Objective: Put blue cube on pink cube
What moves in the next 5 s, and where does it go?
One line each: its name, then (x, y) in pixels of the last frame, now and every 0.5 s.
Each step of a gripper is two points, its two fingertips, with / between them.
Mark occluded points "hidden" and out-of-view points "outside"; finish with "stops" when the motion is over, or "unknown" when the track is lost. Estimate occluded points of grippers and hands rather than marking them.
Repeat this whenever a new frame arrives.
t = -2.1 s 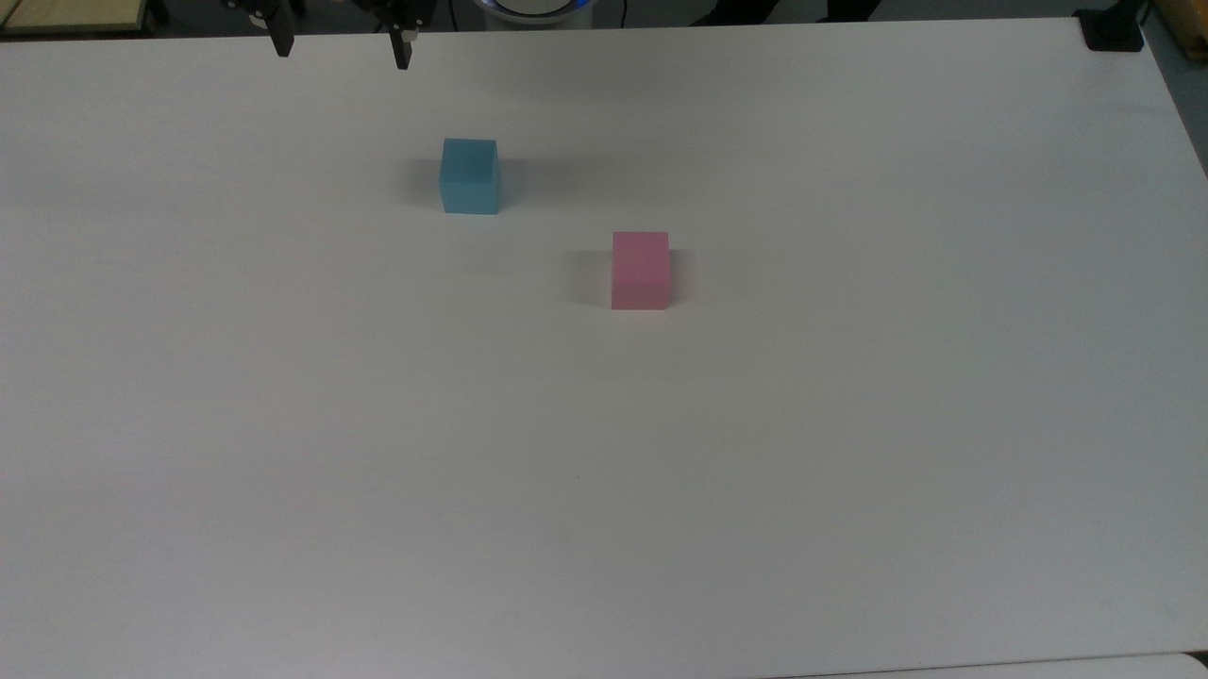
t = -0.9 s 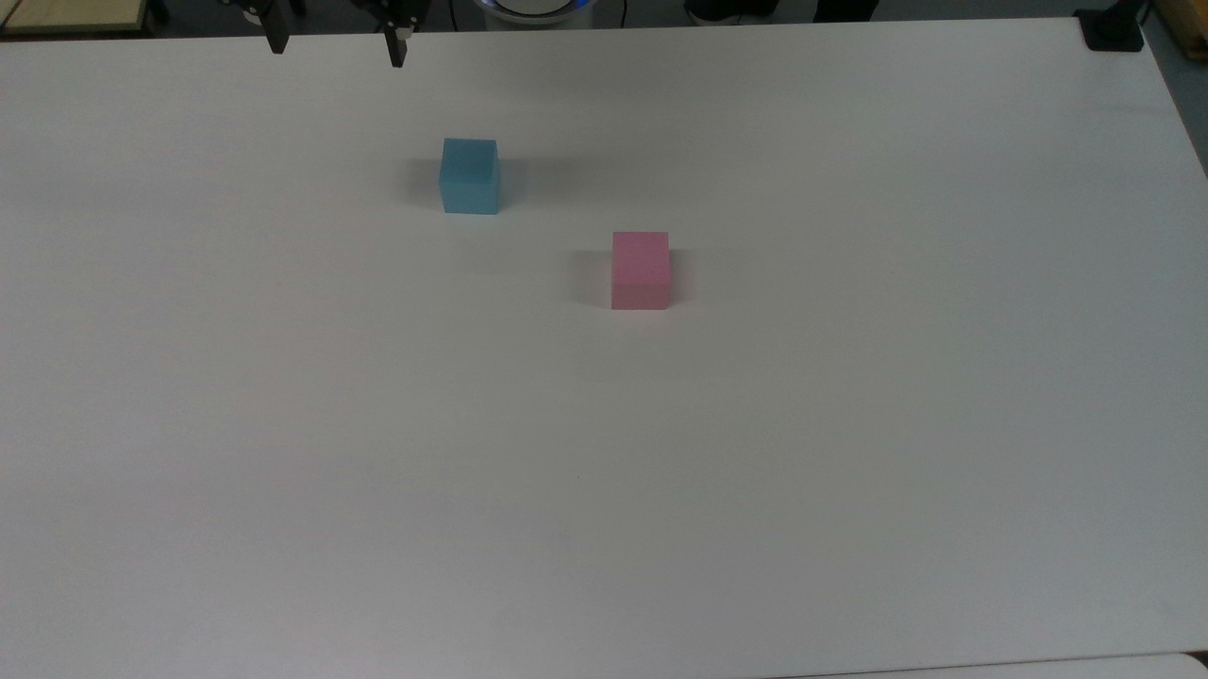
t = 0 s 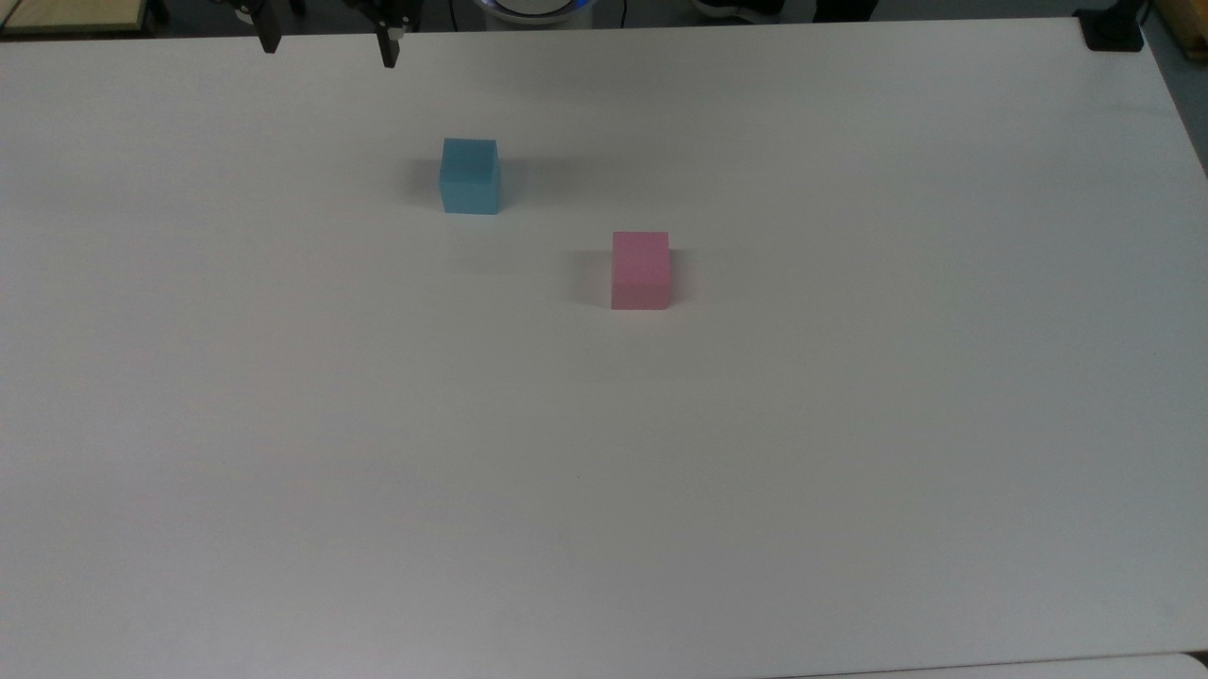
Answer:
gripper: (277, 45)/(387, 60) (278, 45)/(388, 60) (337, 12)/(450, 20) outside (375, 15)/(487, 19) (404, 35)/(510, 36) (393, 22)/(496, 25) (400, 66)/(490, 68) (411, 123)/(492, 124) (419, 148)/(498, 148) (435, 165)/(512, 162)

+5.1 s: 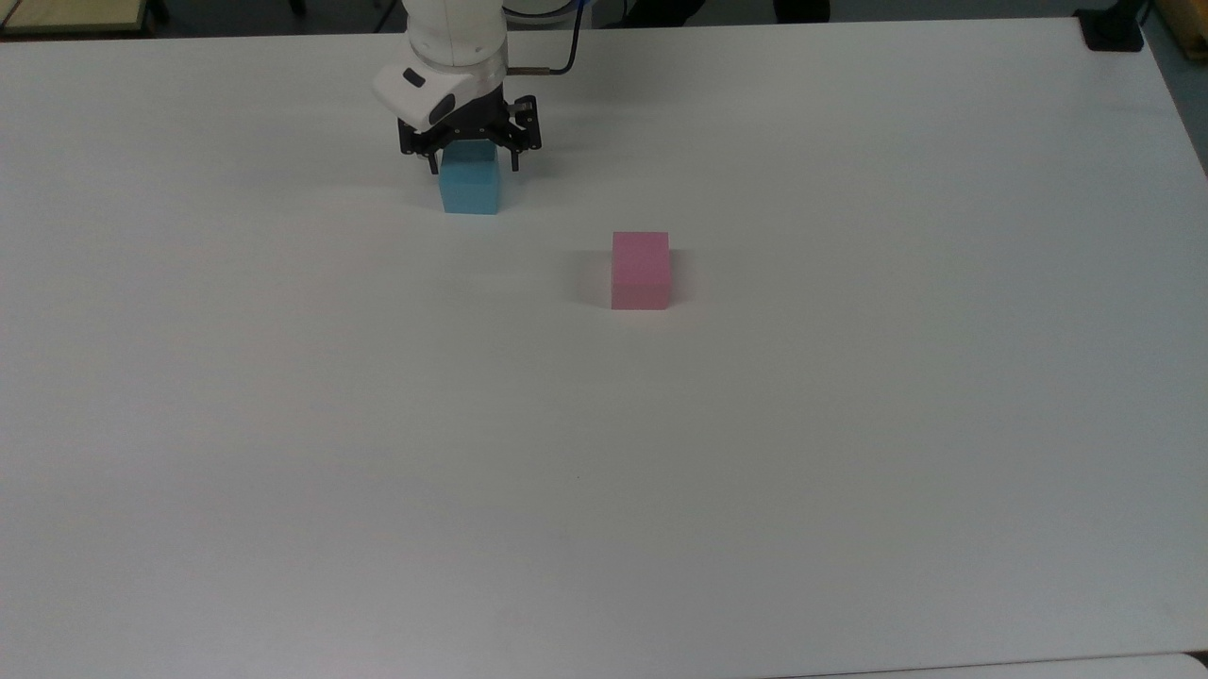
blue cube: (470, 175) (469, 170) (470, 145) (479, 99) (537, 108) (617, 170) (641, 209) (635, 221) stops
gripper: (436, 166)/(511, 163) (444, 170)/(491, 169) (437, 145)/(485, 145) (448, 79)/(506, 77) (501, 87)/(559, 83) (593, 164)/(650, 161) (620, 203)/(672, 202) (609, 216)/(658, 216) (607, 217)/(656, 217) (608, 215)/(668, 217) (596, 211)/(681, 219)

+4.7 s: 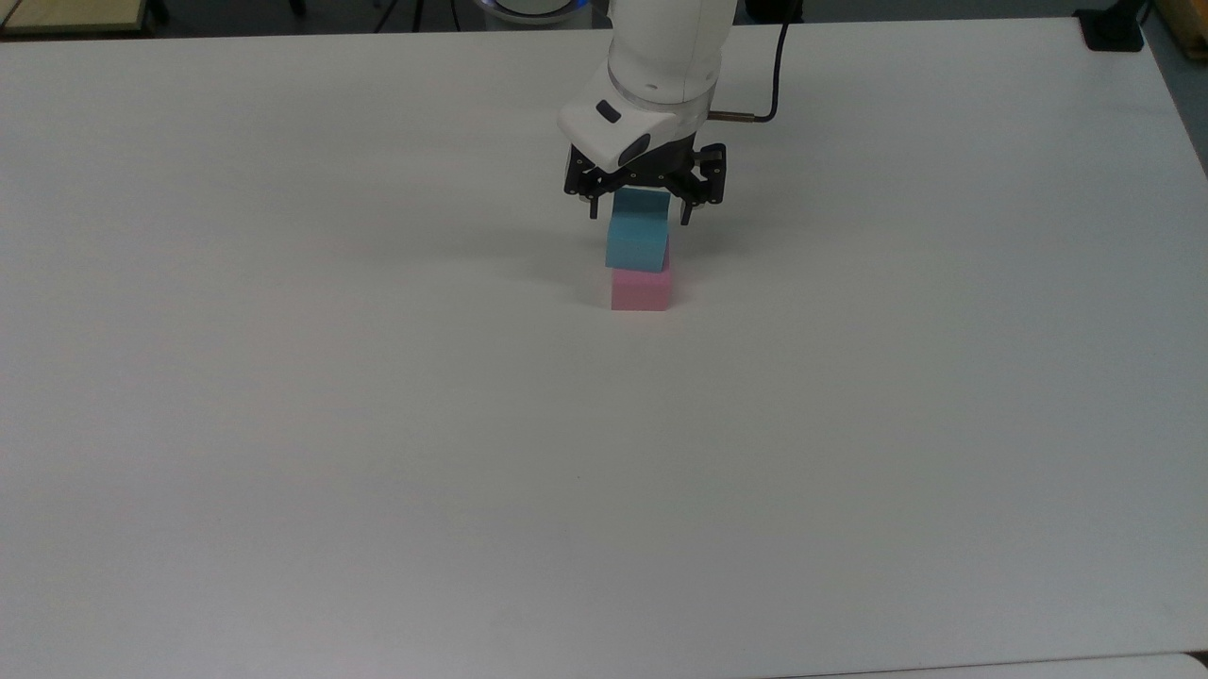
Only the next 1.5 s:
gripper: (599, 212)/(680, 218) (563, 197)/(652, 210) (405, 44)/(512, 60) outside

